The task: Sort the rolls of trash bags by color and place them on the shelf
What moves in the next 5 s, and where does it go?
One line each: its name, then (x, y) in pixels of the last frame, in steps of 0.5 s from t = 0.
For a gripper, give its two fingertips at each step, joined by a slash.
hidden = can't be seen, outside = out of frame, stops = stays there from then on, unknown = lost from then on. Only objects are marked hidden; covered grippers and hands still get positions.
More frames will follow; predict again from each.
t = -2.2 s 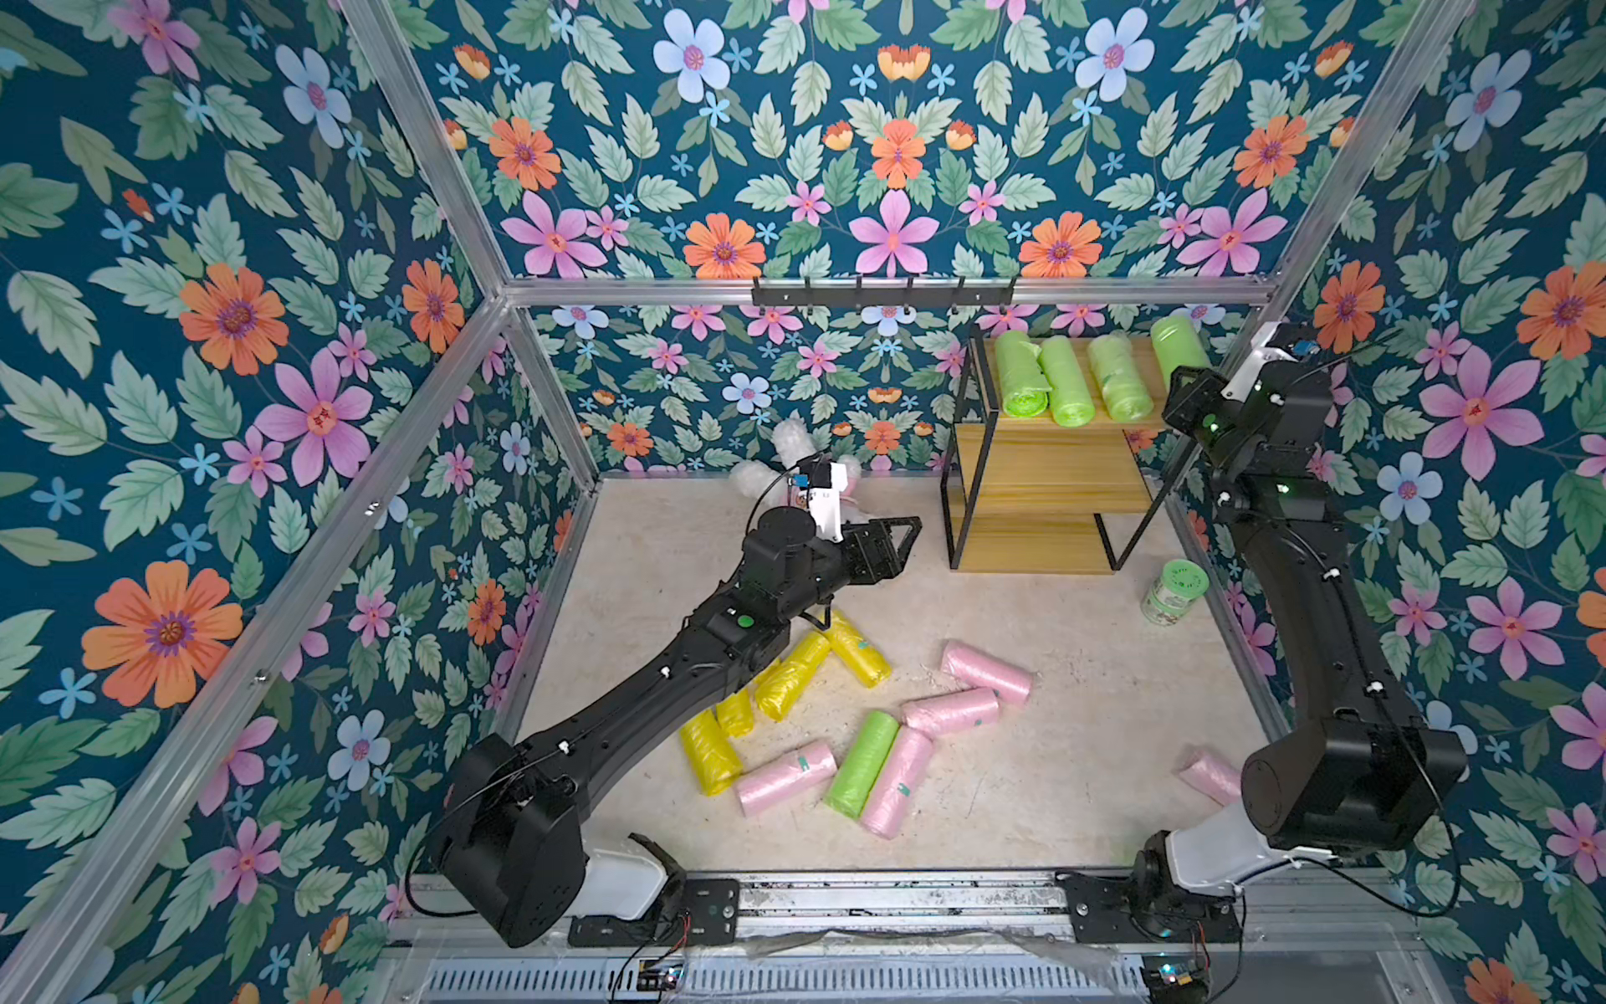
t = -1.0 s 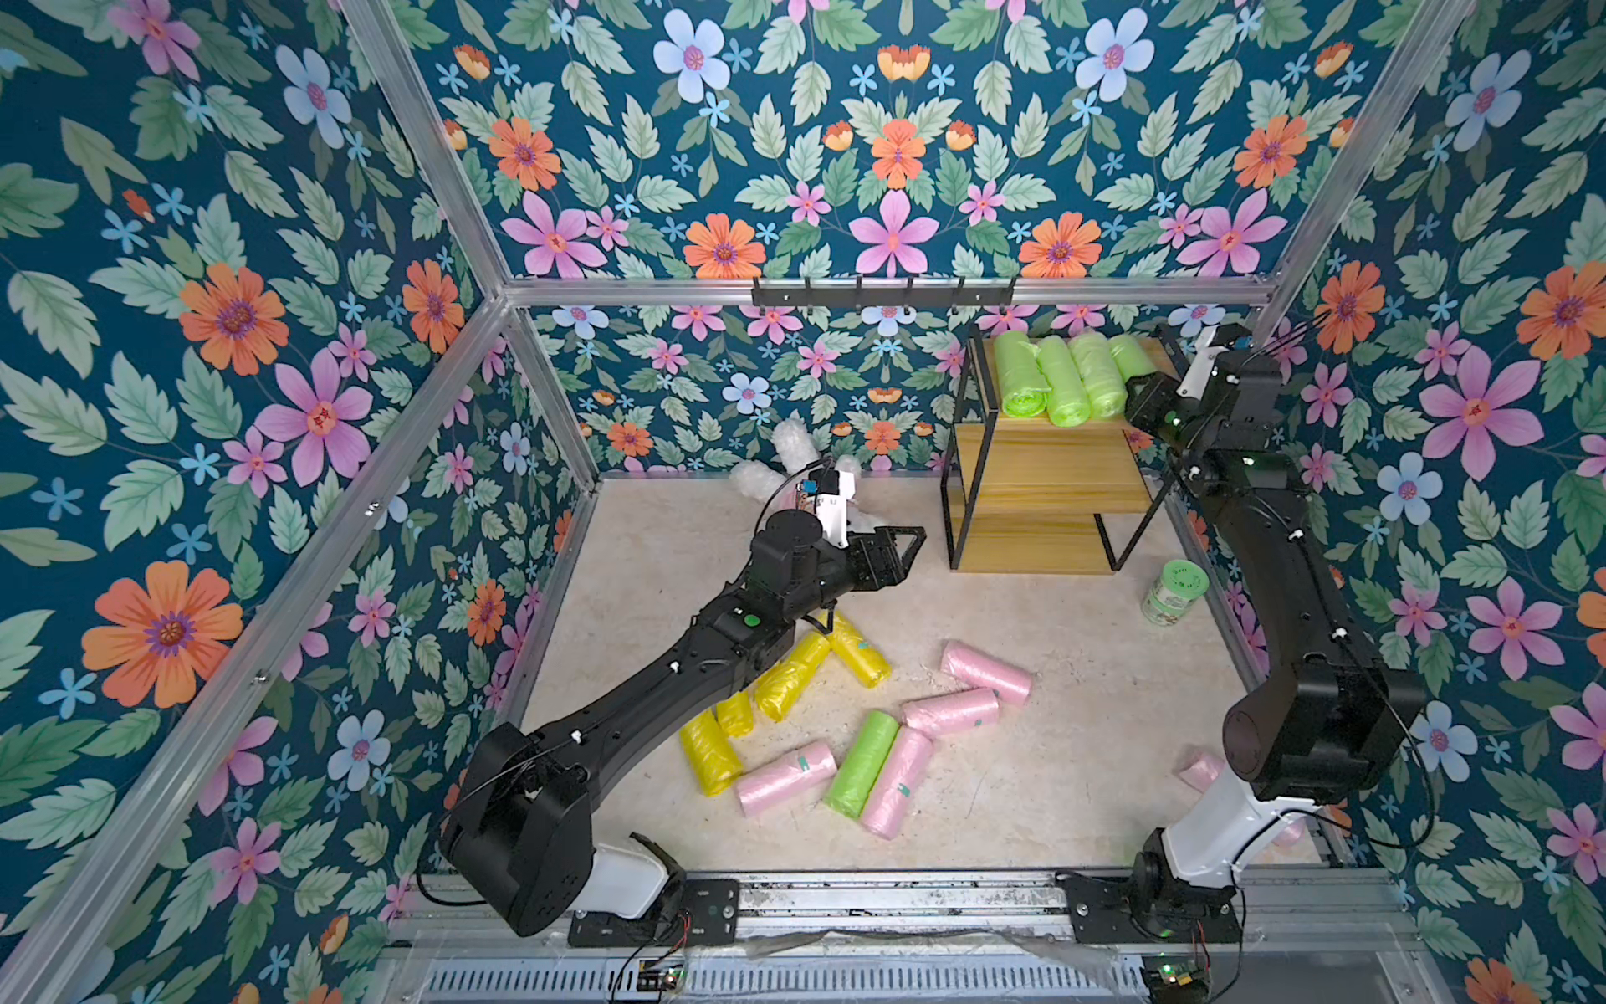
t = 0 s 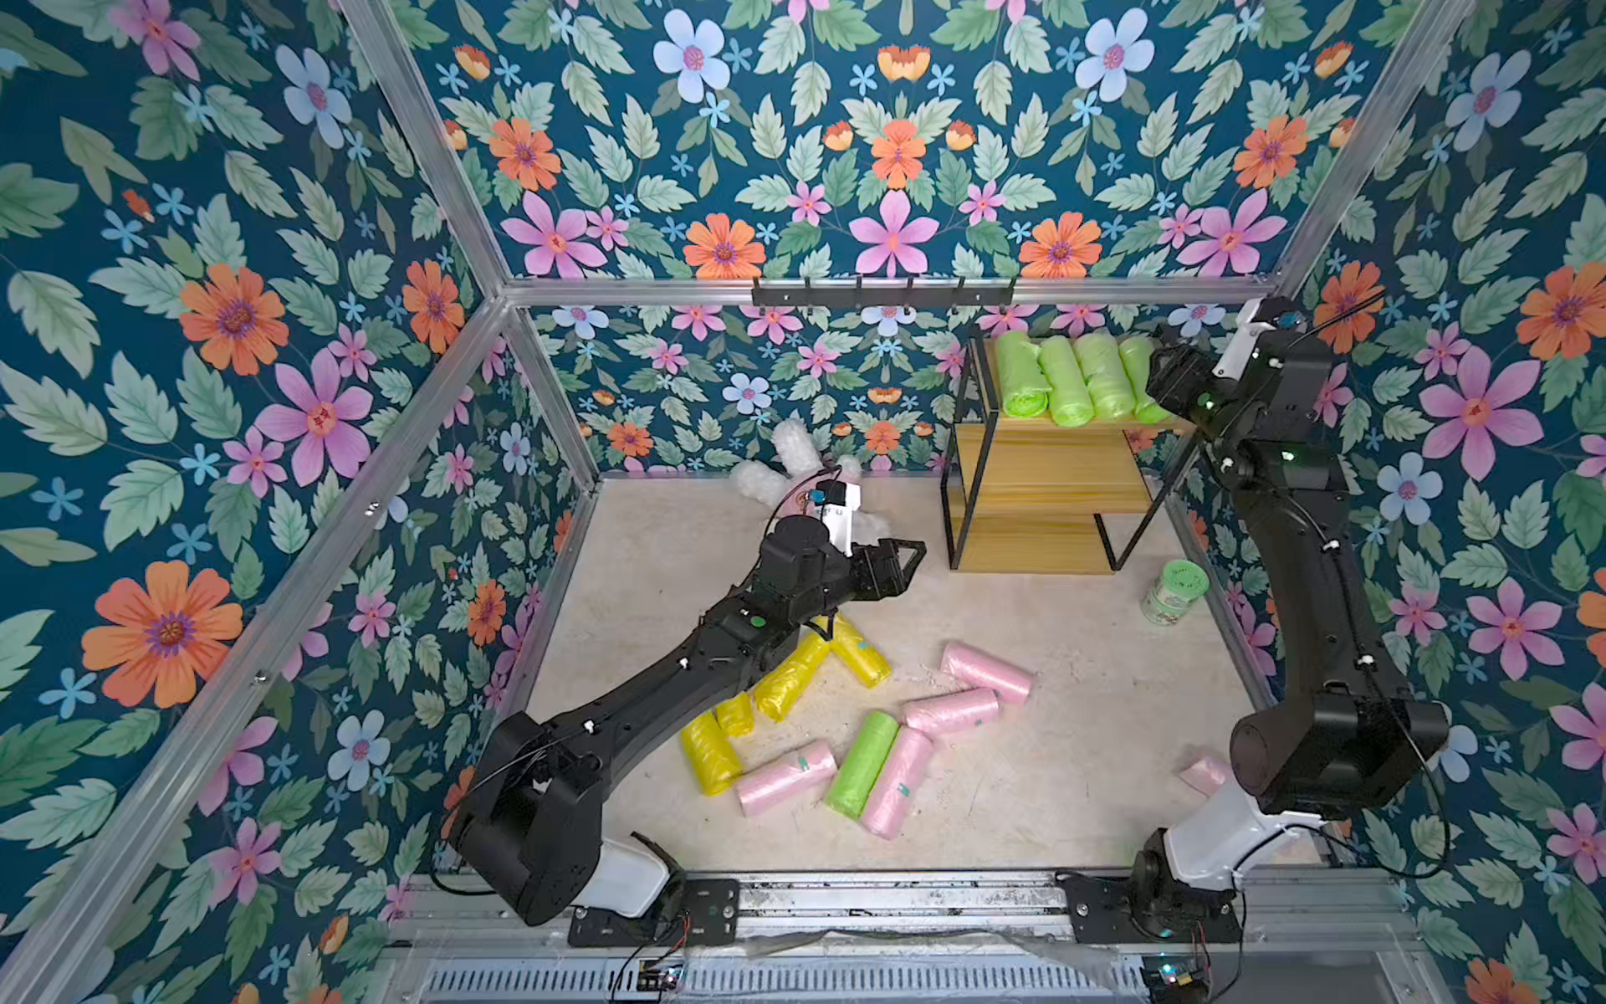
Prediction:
green trash bag roll: (863, 761) (863, 761) (863, 761) (863, 761) (863, 763) (862, 747) (856, 685) (855, 591) (863, 557) (869, 552) (891, 538)
left gripper: (926, 545)/(908, 577) (903, 600)/(888, 630) (891, 695)/(871, 718) (893, 726)/(862, 735) (893, 738)/(857, 733) (889, 719)/(851, 716) (873, 644)/(841, 663) (853, 546)/(833, 586) (847, 515)/(834, 558) stops
right gripper: (1147, 371)/(1172, 339) (1094, 419)/(1132, 422) (1029, 532)/(1044, 572) (1001, 600)/(1021, 635) (966, 675)/(994, 702) (959, 676)/(990, 708) (954, 640)/(987, 684) (918, 597)/(955, 650) (883, 579)/(923, 619) (871, 570)/(912, 592) (895, 552)/(933, 566)

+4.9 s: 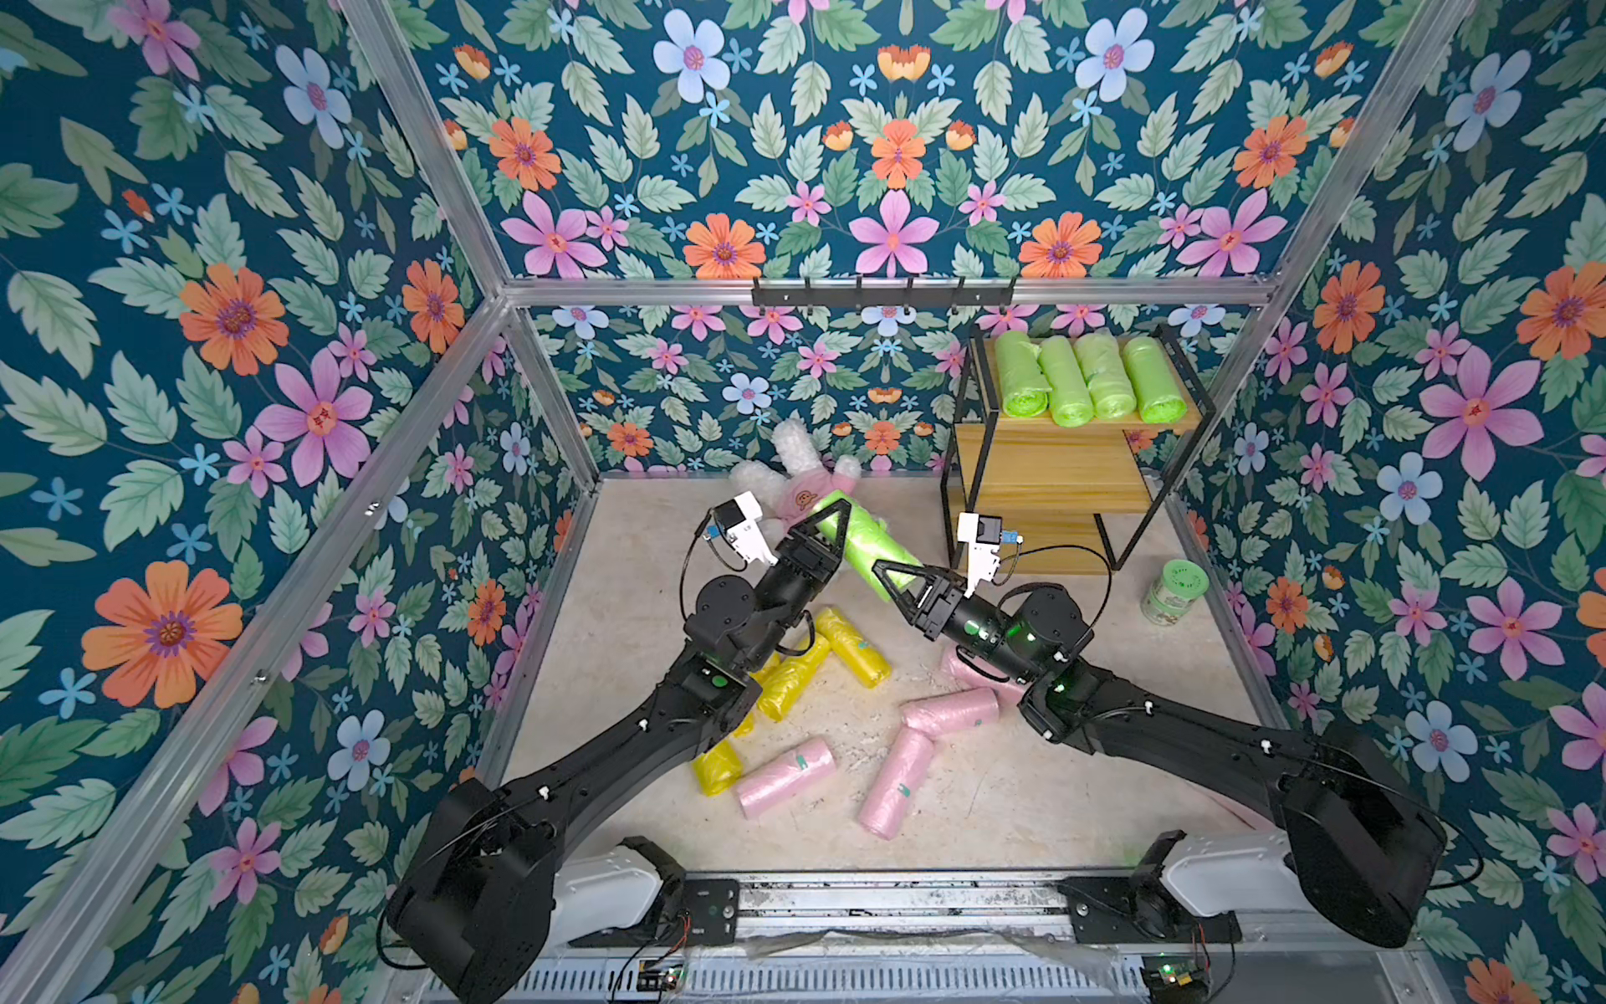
green trash bag roll: (871, 552) (973, 482) (1100, 399) (1204, 359) (1197, 359) (1192, 371) (1181, 372) stops
left gripper: (848, 505)/(838, 555) (873, 505)/(858, 557) (900, 509)/(880, 558) (908, 517)/(886, 565) (911, 522)/(888, 567) (913, 527)/(891, 570) (914, 527)/(891, 570) (916, 528)/(893, 570) (916, 530)/(893, 572) (916, 530)/(893, 572) (911, 544)/(888, 586)
right gripper: (876, 565)/(913, 580) (973, 500)/(1014, 512) (1093, 423)/(1135, 429) (1189, 376)/(1230, 376) (1182, 371)/(1220, 364) (1179, 371)/(1214, 366) (1168, 374)/(1204, 366) (1164, 376)/(1202, 366) (1164, 373)/(1204, 362) (1164, 370)/(1203, 355) (1155, 373)/(1192, 357)

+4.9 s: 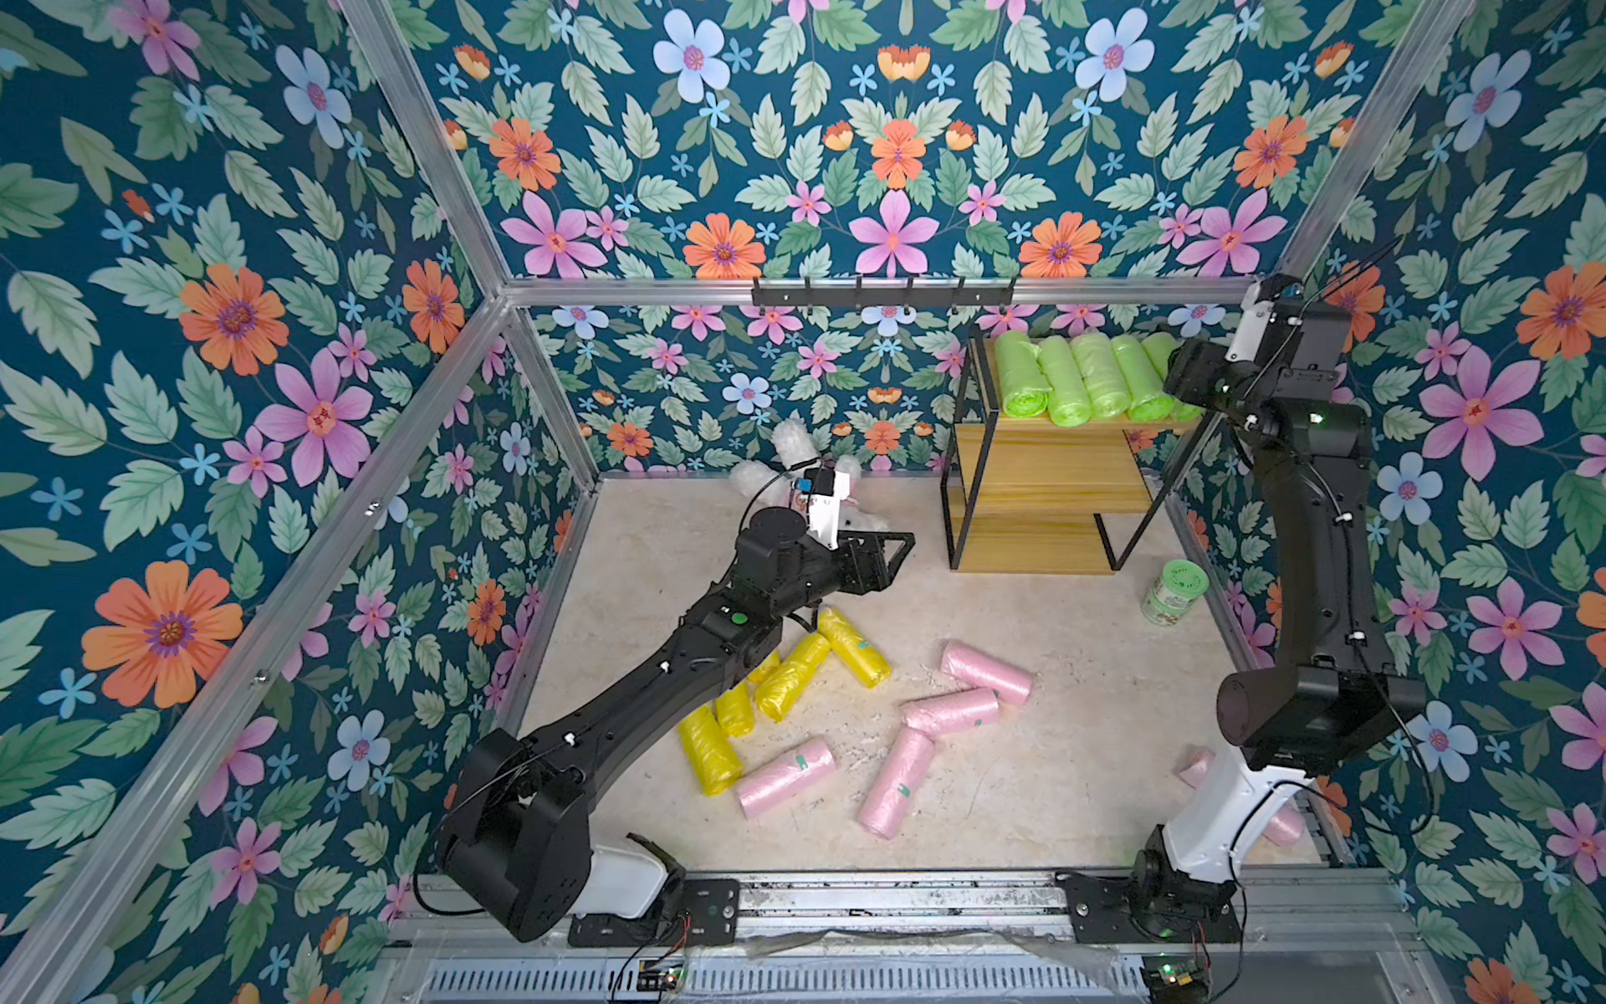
pink trash bag roll: (1245, 796) (1245, 796) (1245, 796) (1245, 796) (1245, 796) (1245, 796) (1245, 796) (1246, 798) (1247, 800) (1227, 795) (1149, 755)
left gripper: (913, 535)/(891, 577) (901, 582)/(878, 622) (868, 630)/(851, 668) (921, 663)/(898, 700) (1010, 670)/(992, 711) (1098, 694)/(1081, 733) (1158, 728)/(1139, 760) (1181, 742)/(1163, 771) (1203, 755)/(1187, 782) (1200, 758)/(1183, 783) (1128, 721)/(1112, 745)
right gripper: (1167, 364)/(1204, 344) (1109, 409)/(1142, 412) (991, 560)/(1014, 595) (1006, 645)/(1024, 680) (1060, 614)/(1083, 617) (1102, 573)/(1131, 560) (1116, 541)/(1148, 531) (1113, 544)/(1146, 534) stops

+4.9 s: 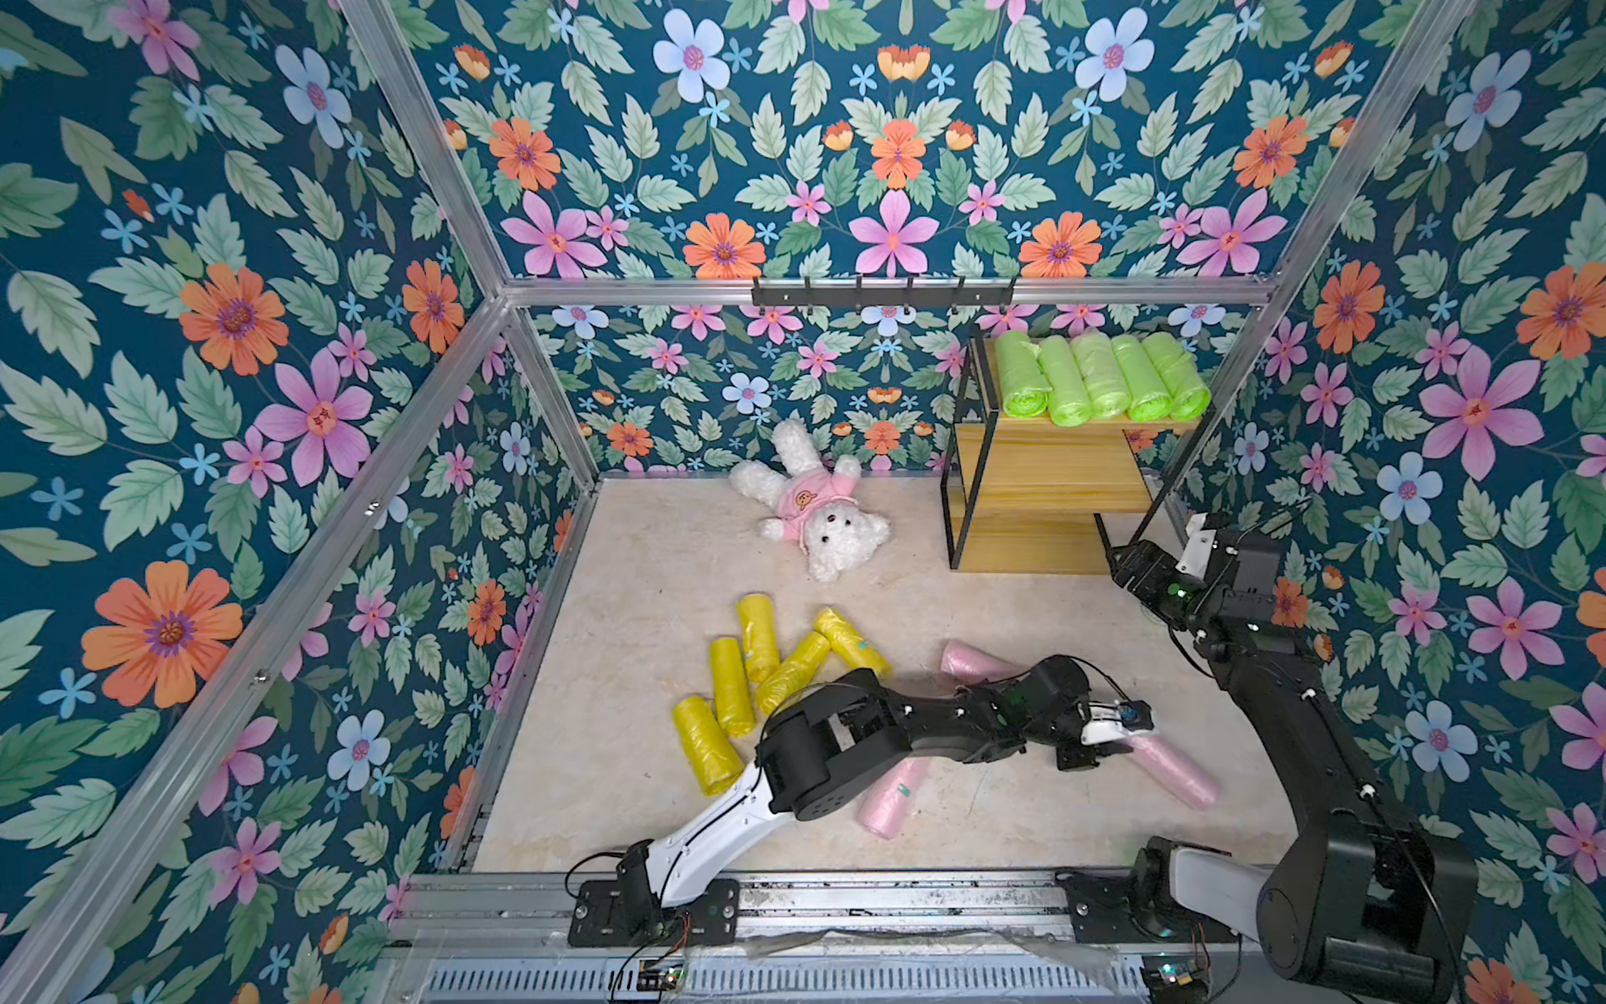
pink trash bag roll: (1164, 763) (1089, 723) (1097, 740) (1099, 743) (1039, 680) (979, 617) (945, 594) (947, 598) (964, 610) (1016, 572) (1052, 531)
left gripper: (1142, 728)/(1127, 750) (1072, 695)/(1054, 723) (1072, 718)/(1056, 750) (1084, 723)/(1077, 758) (1026, 664)/(1019, 700) (969, 605)/(961, 643) (925, 587)/(919, 621) (919, 589)/(913, 623) (926, 595)/(918, 635) (918, 568)/(933, 614) (902, 546)/(938, 588)
right gripper: (1107, 552)/(1139, 542) (1099, 560)/(1132, 547) (1094, 560)/(1129, 547) (1094, 560)/(1129, 547) (1079, 548)/(1108, 563) (1064, 537)/(1087, 580) (993, 587)/(1033, 625) (970, 602)/(1014, 634) (966, 605)/(1009, 630) (1029, 574)/(1059, 609) (1059, 535)/(1069, 579)

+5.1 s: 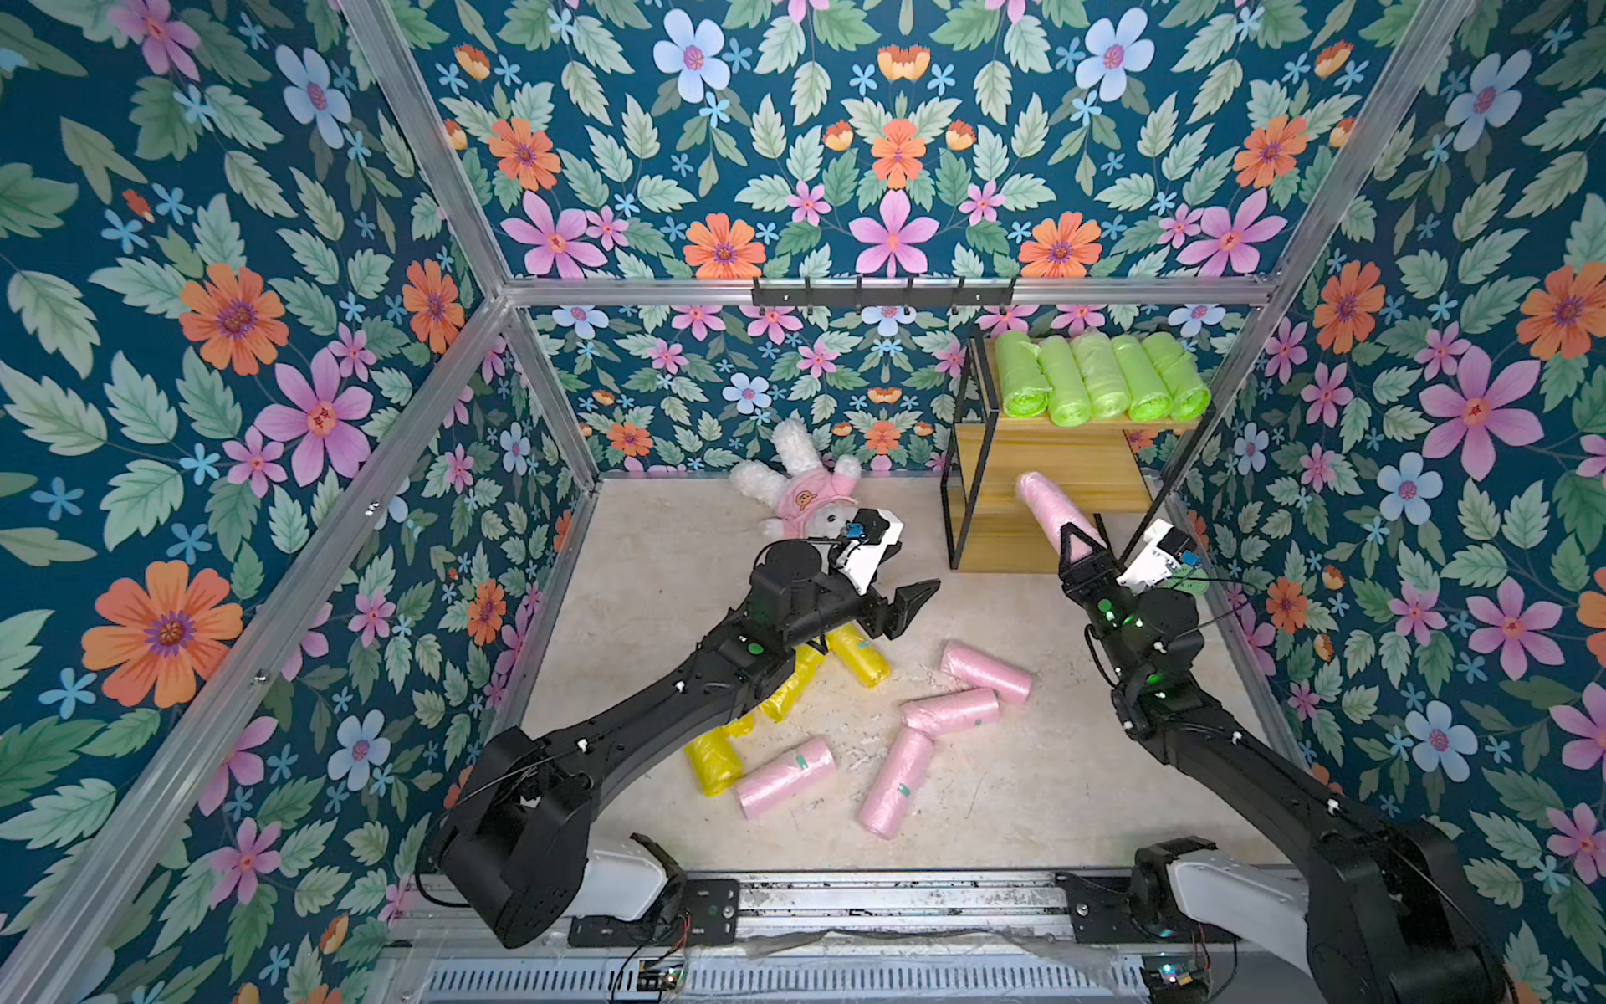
pink trash bag roll: (1059, 522) (1044, 477) (1014, 479) (1005, 484) (1010, 484) (1016, 484) (1013, 481) (1009, 477) (994, 477) stops
left gripper: (898, 542)/(939, 582) (891, 537)/(931, 572) (886, 535)/(926, 570) (880, 538)/(920, 573) (874, 545)/(913, 578) (868, 552)/(906, 582) (871, 552)/(908, 582) (873, 552)/(911, 582) (873, 552)/(911, 582) (876, 555)/(913, 585) (865, 616)/(893, 644)
right gripper: (1064, 527)/(1069, 572) (1036, 487)/(1069, 497) (1004, 484)/(1034, 499) (992, 490)/(1022, 502) (998, 495)/(1029, 505) (1004, 499)/(1036, 507) (1000, 493)/(1033, 499) (996, 487)/(1029, 492) (984, 482)/(1016, 489) (991, 479)/(1026, 492) (1023, 520)/(1034, 556)

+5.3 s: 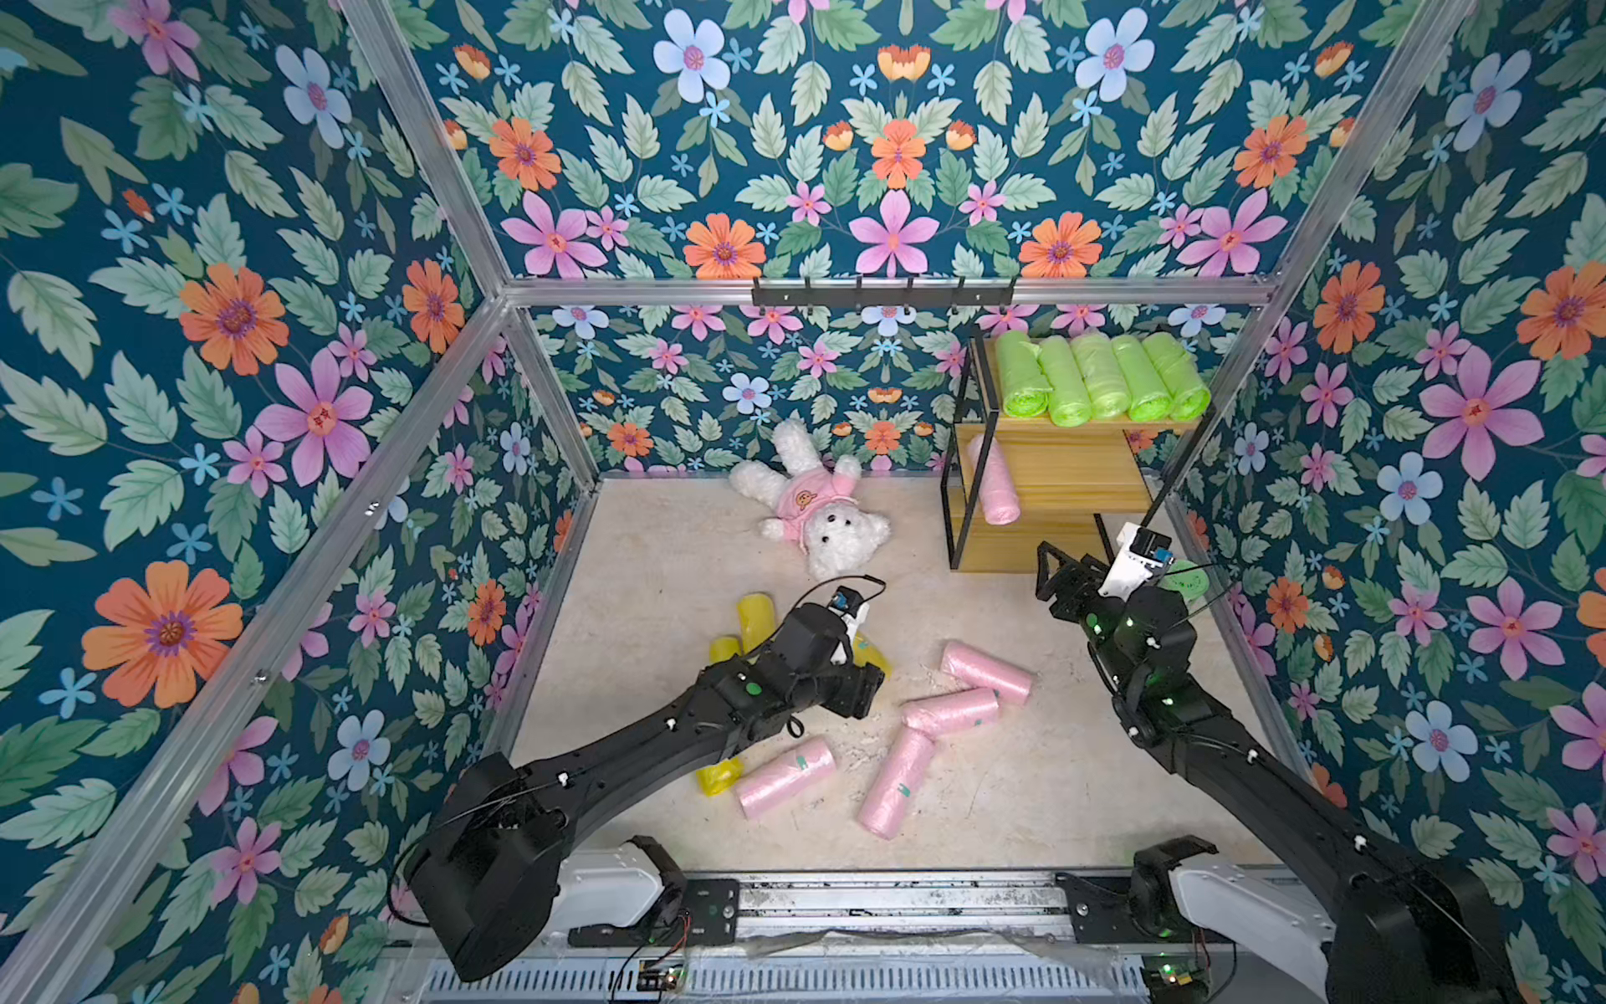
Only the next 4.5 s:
pink trash bag roll: (785, 776) (785, 776) (790, 772) (794, 769) (798, 766) (833, 661) (870, 589) (887, 574) (902, 563) (919, 560)
left gripper: (858, 653)/(881, 680) (848, 743)/(866, 781) (835, 740)/(857, 775) (821, 738)/(849, 769) (808, 735)/(841, 763) (838, 622)/(848, 656) (877, 544)/(856, 592) (879, 531)/(856, 580) (882, 519)/(857, 570) (887, 518)/(861, 571)
right gripper: (1041, 545)/(1039, 595) (1041, 577)/(1041, 625) (1043, 578)/(1043, 626) (1045, 579)/(1045, 627) (1046, 580)/(1046, 627) (984, 599)/(1002, 651) (925, 611)/(960, 658) (916, 595)/(952, 620) (910, 582)/(947, 590) (928, 575)/(965, 585)

